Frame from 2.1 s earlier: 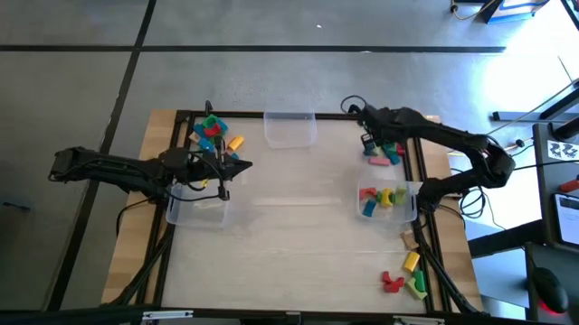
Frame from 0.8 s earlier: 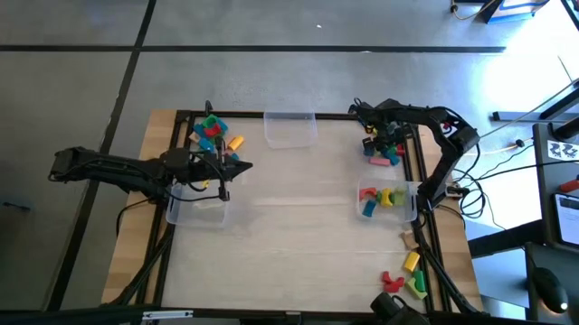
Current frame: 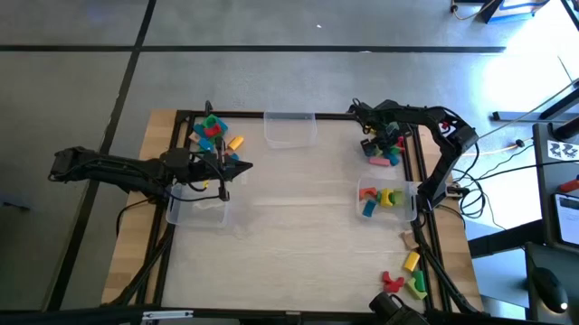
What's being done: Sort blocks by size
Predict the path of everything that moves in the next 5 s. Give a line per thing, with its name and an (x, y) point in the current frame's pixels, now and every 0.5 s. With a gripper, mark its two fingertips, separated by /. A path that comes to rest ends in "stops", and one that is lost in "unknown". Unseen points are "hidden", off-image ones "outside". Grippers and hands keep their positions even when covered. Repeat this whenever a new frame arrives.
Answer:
small light green block: (376, 149) (376, 151) (376, 151) hidden hidden hidden hidden (372, 148) (372, 150) (373, 152) (366, 154)

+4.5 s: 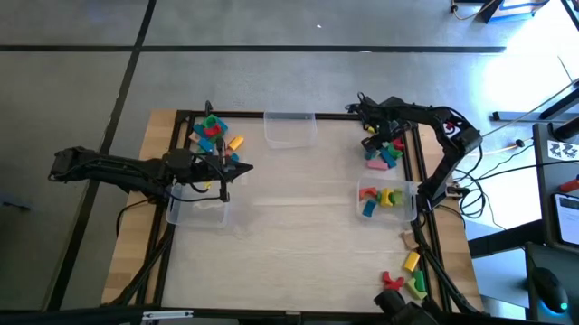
small blue block: (369, 154) (363, 158) (358, 162) (354, 164) stops
small light green block: (373, 152) (365, 155) (358, 158) (353, 160) stops
robot's right gripper: (383, 146)/(393, 141) (384, 148)/(392, 143) (368, 154)/(376, 148) (379, 145)/(387, 139) (386, 150)/(396, 145) (380, 149)/(389, 145) (370, 150)/(379, 145) (387, 154)/(395, 149) (388, 155)/(396, 149) (391, 159)/(398, 152) (392, 158)/(398, 150)

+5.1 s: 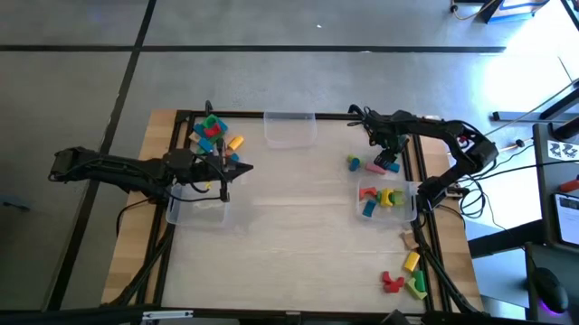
green arch block: hidden hidden hidden (391, 152) (391, 152) hidden (377, 157) (375, 179) (379, 194) (375, 191) hidden
robot's right gripper: (392, 158)/(398, 150) (389, 157)/(395, 150) (389, 156)/(396, 148) (386, 158)/(391, 150) (387, 157)/(389, 156) (387, 149)/(389, 148) (376, 163)/(378, 161) (373, 188)/(374, 186) (380, 201)/(381, 199) (377, 198)/(379, 196) (362, 197)/(367, 188)

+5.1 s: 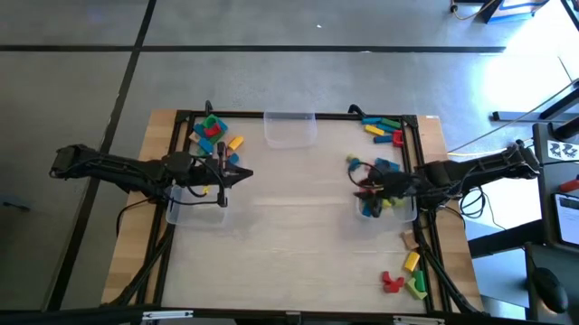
red arch block: (213, 130) (213, 130) hidden hidden hidden hidden hidden hidden hidden (285, 160) (310, 165)
robot's left gripper: (253, 172)/(253, 173) (239, 131)/(245, 141) (223, 114)/(232, 120) (214, 116)/(224, 120) (213, 122)/(222, 125) (215, 126)/(224, 128) (220, 127)/(222, 128) (232, 130)/(234, 131) (264, 150)/(265, 152) (288, 164)/(289, 167) (303, 168)/(303, 171)
robot's right gripper: (353, 194)/(357, 183) (324, 196)/(327, 183) (305, 202)/(308, 190) (302, 206)/(305, 194) (302, 205)/(305, 193) (302, 205)/(305, 193) (302, 205)/(305, 193) (302, 205)/(305, 193) (303, 199)/(307, 187) (304, 182)/(309, 170) (312, 180)/(319, 168)

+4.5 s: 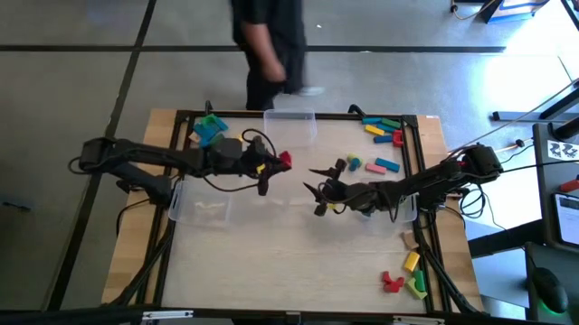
red arch block: (285, 160) (310, 165) (335, 169) (357, 175) (365, 182) (364, 199) stops
robot's left gripper: (288, 164)/(289, 167) (303, 168)/(303, 171) (334, 172)/(334, 175) (364, 181)/(364, 184) (369, 187)/(369, 190) (365, 186)/(365, 195) (331, 187)/(329, 197) (296, 185)/(295, 196) (292, 184)/(291, 195) stops
robot's right gripper: (304, 182)/(309, 170) (312, 180)/(319, 168) (349, 180)/(357, 166) (357, 180)/(364, 166) (357, 180)/(364, 166) (357, 181)/(364, 167) (354, 193)/(358, 178) (356, 225)/(354, 211) (368, 247)/(371, 237) (389, 252)/(398, 244) (401, 247)/(411, 240)

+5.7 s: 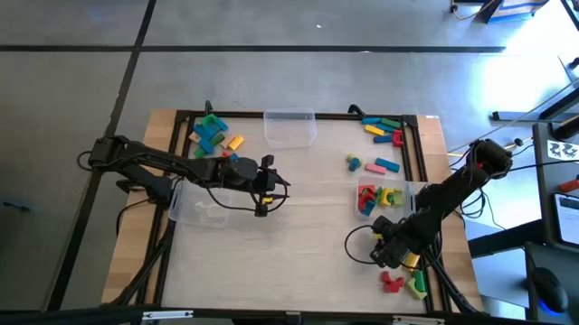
robot's right gripper: (378, 250)/(385, 242) (379, 250)/(387, 242) (384, 242)/(392, 234) (382, 239)/(390, 231) (381, 236)/(386, 231) (380, 241)/(385, 235) (378, 235)/(383, 228) (389, 209)/(395, 203) (394, 203)/(400, 197) (392, 206)/(402, 197) (388, 225)/(399, 214)

